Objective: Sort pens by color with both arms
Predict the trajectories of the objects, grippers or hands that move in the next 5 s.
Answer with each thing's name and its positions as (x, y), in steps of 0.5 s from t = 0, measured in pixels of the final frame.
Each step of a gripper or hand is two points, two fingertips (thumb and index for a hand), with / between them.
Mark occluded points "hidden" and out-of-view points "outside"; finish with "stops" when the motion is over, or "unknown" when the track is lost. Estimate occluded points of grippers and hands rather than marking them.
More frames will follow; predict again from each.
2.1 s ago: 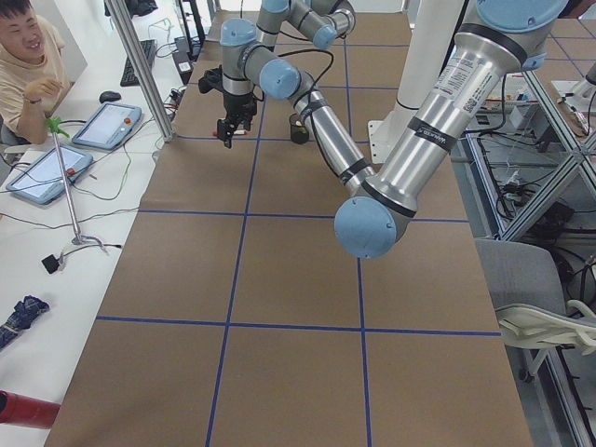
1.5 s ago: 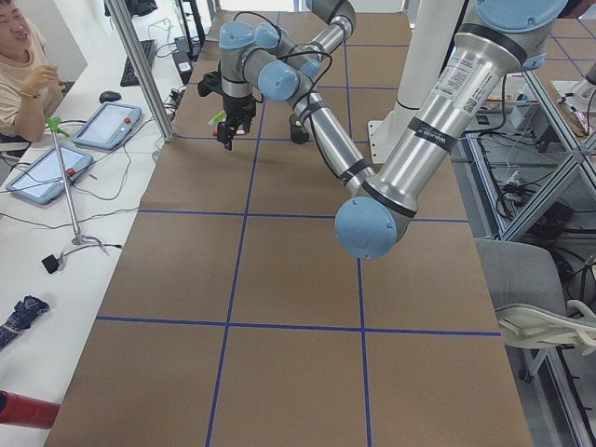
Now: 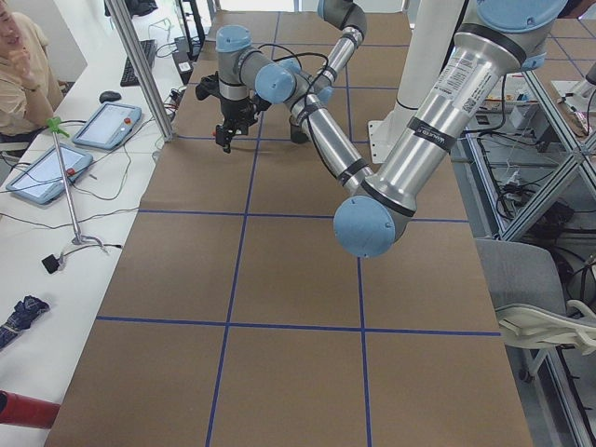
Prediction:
human hand: (21, 54)/(26, 51) (31, 68)/(37, 65) (41, 81)/(48, 79) (42, 75)/(48, 75) (43, 71)/(50, 72) (48, 87)/(54, 87) (52, 103)/(59, 102) (50, 128)/(58, 131) (63, 117)/(70, 121) (83, 90)/(88, 93) (89, 83)/(95, 86)
robot's left gripper: (228, 152)/(244, 135) (228, 151)/(244, 135) (238, 147)/(251, 130) (255, 141)/(265, 123) (263, 124)/(271, 108) (261, 115)/(270, 103) (282, 123)/(290, 113) (294, 124)/(300, 116) stops
robot's right gripper: (238, 129)/(238, 127) (232, 124)/(231, 116) (222, 108)/(222, 99) (225, 82)/(229, 72) (241, 59)/(242, 46) (251, 40)/(248, 27) (259, 32)/(254, 21) stops

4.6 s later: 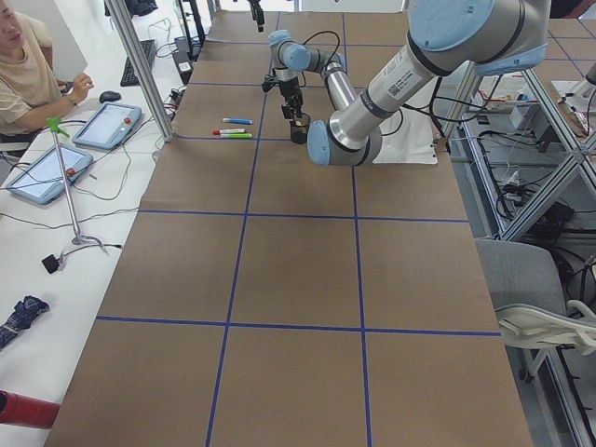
yellow marker pen: hidden hidden hidden hidden hidden hidden (301, 125) (301, 119) (300, 108) (296, 95) (273, 96)
robot's left gripper: (294, 127)/(300, 119) (296, 125)/(302, 118) (298, 126)/(303, 119) (298, 126)/(303, 120) (299, 126)/(302, 122) (300, 124)/(302, 121) (300, 121)/(303, 118) (302, 115)/(303, 113) (306, 102)/(307, 100) (300, 88)/(301, 85) (280, 84)/(281, 81)

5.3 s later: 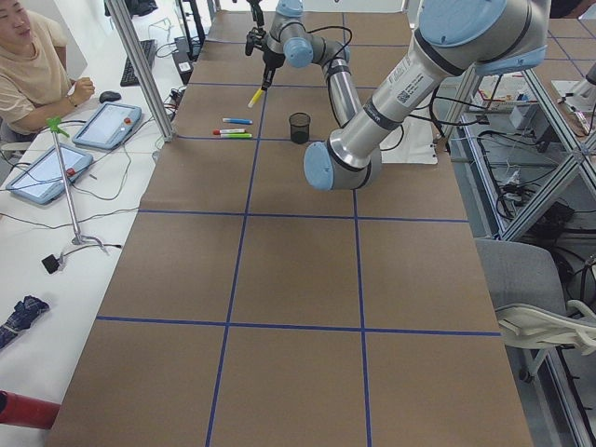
yellow marker pen: (257, 96) (234, 107) (211, 118) (212, 126) (219, 132) (227, 138) (228, 142) (229, 144) hidden hidden hidden
robot's left gripper: (263, 91)/(264, 87) (235, 102)/(236, 99) (217, 117)/(217, 114) (221, 127)/(221, 125) (233, 134)/(234, 131) (236, 137)/(237, 134) (236, 141)/(239, 131) (236, 140)/(242, 126) (231, 147)/(242, 133) (211, 186)/(229, 169) (199, 242)/(220, 221)
robot's right gripper: (261, 33)/(257, 22) (261, 34)/(257, 23) (257, 37)/(253, 26) (255, 38)/(251, 27) (255, 38)/(251, 27) (255, 38)/(251, 27) (255, 38)/(251, 27) (253, 31)/(250, 20) (258, 17)/(254, 7) outside outside

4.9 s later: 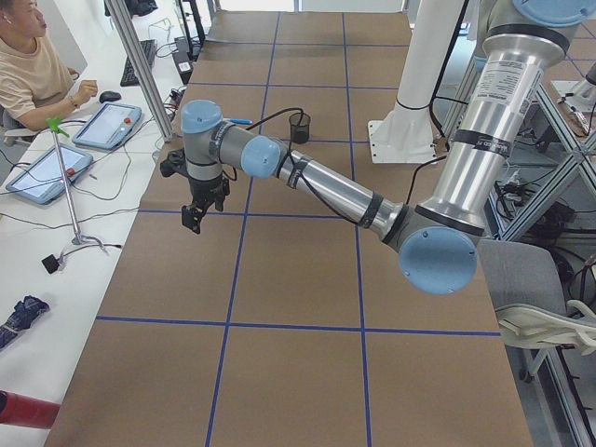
human hand: (92, 87)/(98, 90) (109, 97)/(119, 97) stops
robot's left gripper: (198, 231)/(220, 211) (215, 293)/(234, 267) (224, 304)/(240, 274) (228, 310)/(241, 277) (227, 308)/(241, 276) (231, 311)/(245, 279) stops
robot's right gripper: outside outside outside (283, 7)/outside stops

